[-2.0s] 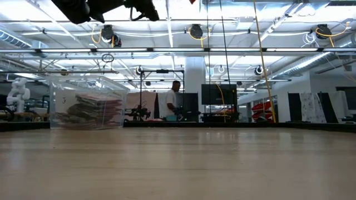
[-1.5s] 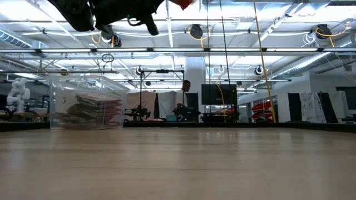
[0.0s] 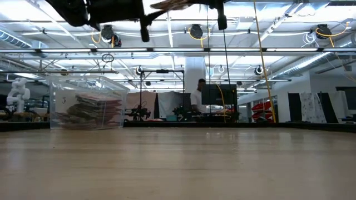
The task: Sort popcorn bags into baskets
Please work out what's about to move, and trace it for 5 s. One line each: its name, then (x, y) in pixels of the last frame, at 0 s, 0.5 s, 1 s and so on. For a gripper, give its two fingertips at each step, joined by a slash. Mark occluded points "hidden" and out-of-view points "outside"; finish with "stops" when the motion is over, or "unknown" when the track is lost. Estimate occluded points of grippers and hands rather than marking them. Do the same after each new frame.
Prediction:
red popcorn bag: (176, 3) (173, 2) (171, 3) (168, 6) (157, 16) (139, 32) (128, 44) (114, 58) (100, 73) (94, 81) (95, 90)
robot's left gripper: (173, 7)/outside (160, 14)/outside (162, 12)/outside (162, 9)/(162, 7) (149, 15)/(149, 14) (131, 31)/(131, 30) (122, 43)/(123, 42) (110, 45)/(111, 44) (89, 62)/(90, 61) (93, 73)/(94, 72) (90, 75)/(95, 73)
robot's right gripper: (184, 0)/(184, 2) outside outside (183, 1)/(183, 2) (184, 10)/(189, 24) (185, 17)/(192, 33) (188, 25)/(194, 39) (192, 33)/(199, 46) (191, 32)/(198, 45) (190, 32)/(198, 45) (189, 29)/(197, 42)

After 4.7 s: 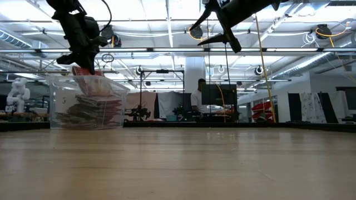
red popcorn bag: (93, 82) (96, 96) stops
robot's left gripper: (92, 75)/(94, 74) (86, 75)/(95, 71) (105, 32)/(107, 30) (120, 8)/(120, 8) (123, 3)/(123, 1) (129, 10)/(129, 9) (109, 39)/(109, 38) (108, 43)/(108, 42) (104, 42)/(104, 42) stops
robot's right gripper: (190, 32)/(198, 45) (192, 19)/(198, 34) outside/(218, 4) outside outside outside (259, 20)/(259, 20) (259, 37)/(259, 37) (264, 40)/(264, 40) (271, 45)/(271, 45) (275, 50)/(275, 50)

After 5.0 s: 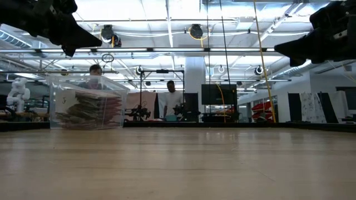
robot's left gripper: (102, 43)/(102, 43) (93, 38)/(93, 38) (90, 51)/(90, 51) (88, 39)/(88, 39) (85, 47)/(85, 47) (87, 50)/(86, 49) stops
robot's right gripper: (275, 50)/(275, 50) (277, 58)/(277, 58) (276, 49)/(276, 49) (276, 46)/(276, 46) stops

